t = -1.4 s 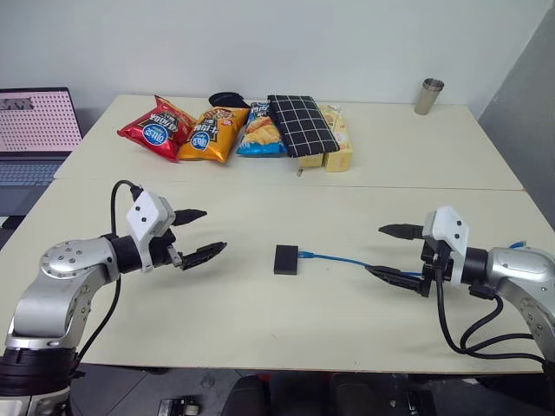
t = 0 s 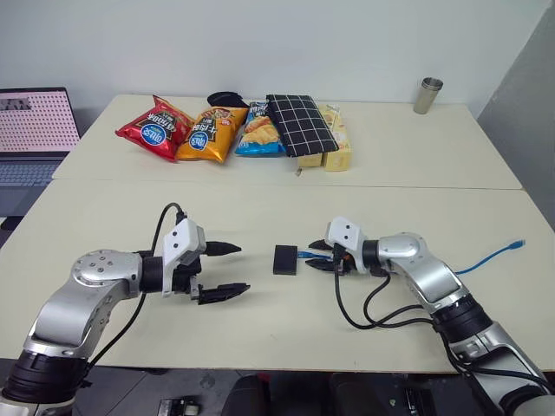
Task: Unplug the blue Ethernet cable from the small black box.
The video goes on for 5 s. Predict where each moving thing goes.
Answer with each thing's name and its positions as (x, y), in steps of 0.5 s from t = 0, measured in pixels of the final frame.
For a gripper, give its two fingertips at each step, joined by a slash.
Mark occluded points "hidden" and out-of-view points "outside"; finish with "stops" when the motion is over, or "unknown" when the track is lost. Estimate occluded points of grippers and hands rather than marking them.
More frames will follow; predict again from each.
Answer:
small black box: (285, 260) (279, 250) (271, 238) (267, 234) (270, 236) (282, 248) (285, 252) (284, 254) (287, 257) stops
blue Ethernet cable: (414, 269) (407, 259) (399, 247) (395, 243) (398, 244) (409, 253) (412, 256) (412, 257) stops
left gripper: (242, 249)/(251, 286) (254, 242)/(262, 272) (268, 231)/(274, 253) (273, 231)/(277, 242) (275, 235)/(278, 242) (289, 246)/(289, 254) (292, 250)/(291, 258) (291, 253)/(290, 260) stops
right gripper: (308, 246)/(305, 262) (300, 238)/(299, 248) (293, 224)/(294, 232) (290, 217)/(292, 226) (292, 218)/(293, 232) (307, 227)/(304, 248) (308, 235)/(306, 250) (303, 243)/(304, 248) (308, 236)/(307, 246) (306, 243)/(304, 258) (305, 245)/(303, 261)

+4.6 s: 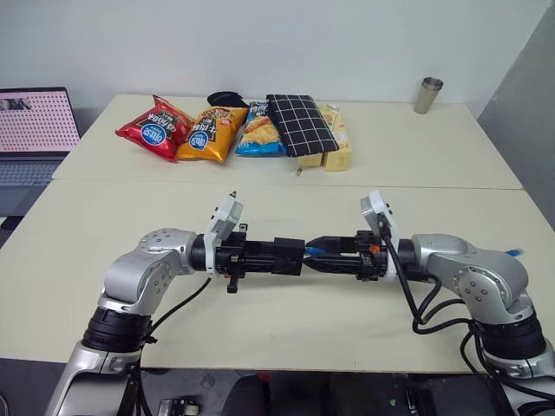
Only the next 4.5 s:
small black box: (289, 257) (289, 257) (289, 258) (289, 260) (289, 262) (267, 258) (259, 228) (230, 195) (229, 203) (229, 203)
blue Ethernet cable: (414, 261) (415, 261) (414, 262) (414, 264) (414, 265) (422, 269) (425, 254) (416, 250) stops
left gripper: (294, 256)/(292, 263) (295, 256)/(293, 263) (294, 258)/(292, 265) (293, 260)/(291, 267) (293, 262)/(291, 269) (272, 257)/(272, 264) (263, 226)/(266, 232) (229, 190)/(240, 196) (214, 205)/(235, 215) (200, 217)/(225, 231)
right gripper: (305, 245)/(303, 261) (305, 245)/(303, 261) (307, 249)/(304, 260) (310, 253)/(305, 260) (310, 253)/(306, 261) (340, 239)/(335, 245) (357, 212)/(349, 220) (322, 209)/(311, 234) (326, 213)/(315, 237) (336, 217)/(324, 239)

